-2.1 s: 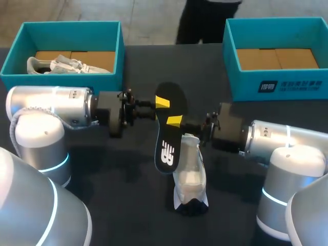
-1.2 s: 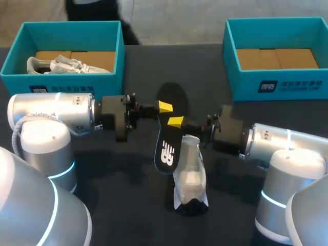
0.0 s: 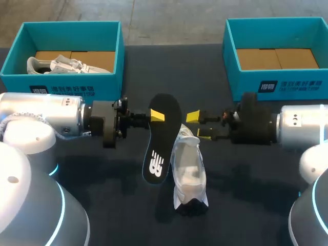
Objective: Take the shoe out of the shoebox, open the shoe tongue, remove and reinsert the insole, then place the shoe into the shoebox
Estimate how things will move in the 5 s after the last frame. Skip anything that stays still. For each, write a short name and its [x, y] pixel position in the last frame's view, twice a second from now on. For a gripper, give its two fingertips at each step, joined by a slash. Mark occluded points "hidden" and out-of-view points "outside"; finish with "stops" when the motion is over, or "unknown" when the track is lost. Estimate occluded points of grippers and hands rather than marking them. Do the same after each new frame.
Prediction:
black insole: [162, 138] [159, 151] [158, 160] [164, 174] [171, 194] [169, 198] [167, 197] [166, 199] [169, 198] [173, 190] [175, 189]
robot's left gripper: [164, 119]/[164, 120] [163, 133]/[162, 134] [163, 139]/[163, 140] [172, 152]/[171, 154] [180, 176]/[179, 177] [178, 180]/[177, 182] [177, 182]/[176, 184] [177, 185]/[176, 187] [181, 186]/[180, 188] [183, 181]/[183, 183] [185, 182]/[185, 184]
robot's right gripper: [186, 119]/[196, 132] [201, 129]/[214, 139] [213, 130]/[228, 141] [221, 143]/[237, 144] [241, 164]/[254, 154] [240, 172]/[253, 160] [239, 179]/[251, 162] [236, 189]/[247, 169] [232, 199]/[243, 178] [227, 200]/[238, 180] [224, 203]/[236, 183]

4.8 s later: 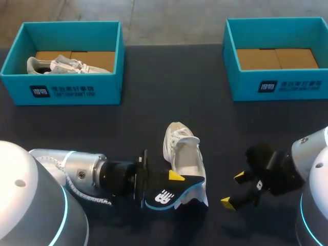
black insole: [174, 190] [176, 189] [176, 186] [179, 183] [179, 182] [179, 182] [179, 182] [181, 179] [184, 177] [187, 176] [188, 177]
robot's left gripper: [184, 181]/[184, 183] [186, 181]/[185, 183] [185, 179]/[185, 181] [186, 177]/[186, 179] [186, 177]/[186, 179] [186, 177]/[186, 179] [184, 178]/[184, 180] [185, 177]/[185, 179] [187, 174]/[187, 176] [189, 173]/[189, 174] [190, 172]/[190, 174]
robot's right gripper: [225, 203]/[236, 183] [221, 202]/[233, 182] [220, 202]/[232, 182] [219, 201]/[230, 181] [216, 197]/[227, 178] [213, 197]/[224, 178] stops

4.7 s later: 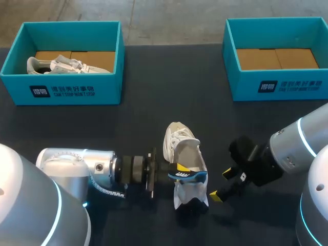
robot's left gripper: [190, 172]/[189, 174] [190, 173]/[190, 175] [191, 171]/[191, 178] [192, 170]/[192, 179] [195, 172]/[194, 180] [196, 176]/[196, 178] [194, 176]/[194, 178] [193, 173]/[193, 175] [195, 172]/[195, 174] [195, 170]/[194, 179] [191, 174]/[190, 184]

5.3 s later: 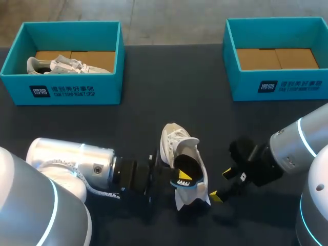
robot's left gripper: [191, 180]/[190, 182] [192, 177]/[191, 179] [194, 173]/[194, 174] [195, 170]/[193, 182] [191, 178]/[190, 180] [192, 175]/[192, 177] [194, 175]/[194, 176] [196, 171]/[194, 183] [192, 173]/[190, 183] [191, 178]/[191, 180] [192, 178]/[192, 179]

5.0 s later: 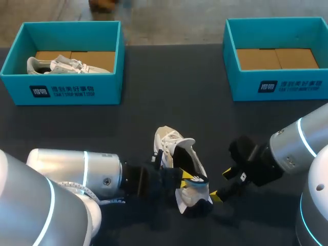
robot's left gripper: [192, 178]/[192, 179] [193, 172]/[192, 182] [191, 178]/[190, 182] [190, 176]/[189, 178] [190, 176]/[190, 179] [194, 178]/[192, 183] [190, 177]/[190, 179] [195, 171]/[190, 187] [184, 165]/[179, 180] [175, 163]/[174, 165] [172, 168]/[171, 168]
robot's right gripper: [213, 197]/[225, 178] [213, 197]/[225, 178] [213, 197]/[225, 178] [213, 197]/[225, 178] [213, 197]/[225, 178] [213, 197]/[225, 178] [213, 197]/[225, 178] [213, 197]/[225, 178] [213, 197]/[225, 178] [213, 196]/[224, 177] [231, 194]/[241, 173]

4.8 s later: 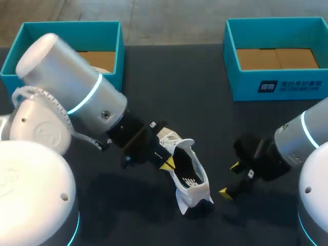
robot's left gripper: [173, 166]/[172, 166] [171, 168]/[171, 168] [170, 170]/[169, 170] [178, 174]/[178, 175] [184, 175]/[183, 175] [183, 183]/[182, 183] [186, 187]/[186, 187] [187, 191]/[186, 191] [191, 190]/[191, 190] [193, 198]/[192, 198] [189, 186]/[189, 186]
robot's right gripper: [221, 194]/[231, 173] [243, 191]/[249, 168] [256, 187]/[261, 164] [279, 186]/[281, 162] [285, 184]/[287, 159] stops

